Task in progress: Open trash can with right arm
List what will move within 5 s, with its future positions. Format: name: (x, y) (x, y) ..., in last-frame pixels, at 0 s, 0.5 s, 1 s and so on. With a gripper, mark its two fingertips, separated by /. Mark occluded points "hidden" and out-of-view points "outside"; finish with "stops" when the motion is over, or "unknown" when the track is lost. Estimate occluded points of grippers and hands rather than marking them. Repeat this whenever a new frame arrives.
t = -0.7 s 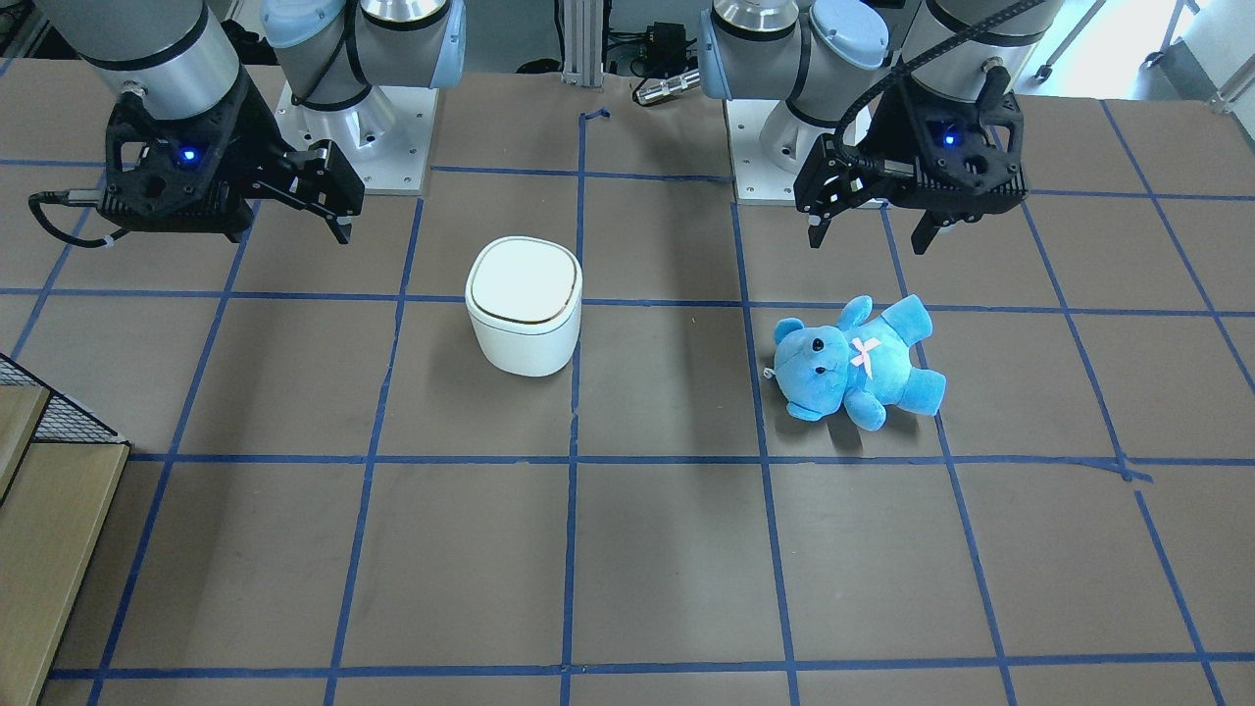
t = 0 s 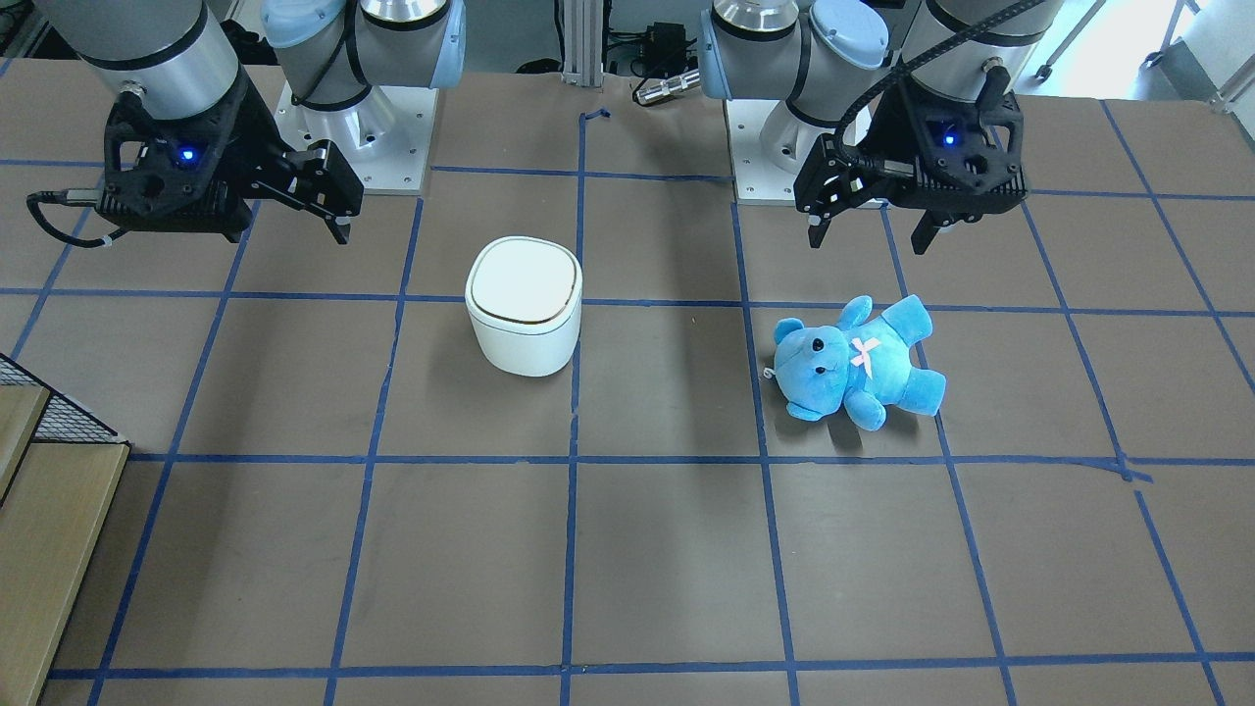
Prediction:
robot's right gripper: (341, 237)/(242, 234) (341, 237)/(242, 235) (342, 237)/(243, 234) (379, 232)/(284, 224) (485, 220)/(432, 212) (518, 231)/(518, 231) (520, 246)/(520, 246) (503, 266)/(503, 266) (504, 269)/(504, 269) (505, 272)/(505, 272) (502, 256)/(502, 256)

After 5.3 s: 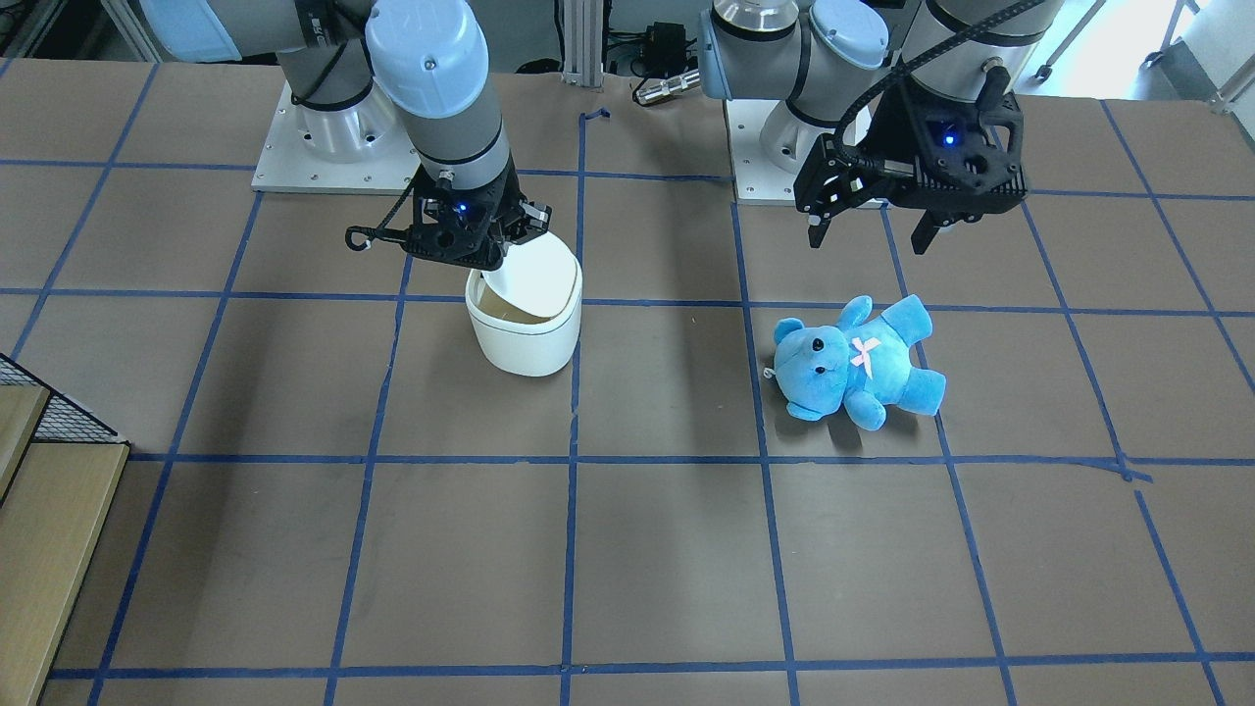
robot's right gripper: (492, 239)/(492, 239) (416, 236)/(416, 236) (304, 242)/(304, 242) (289, 244)/(287, 244) (322, 243)/(239, 241) (327, 240)/(224, 238) (314, 250)/(207, 248) (295, 256)/(185, 252) (314, 252)/(207, 251) (326, 248)/(221, 249) (329, 248)/(225, 249)

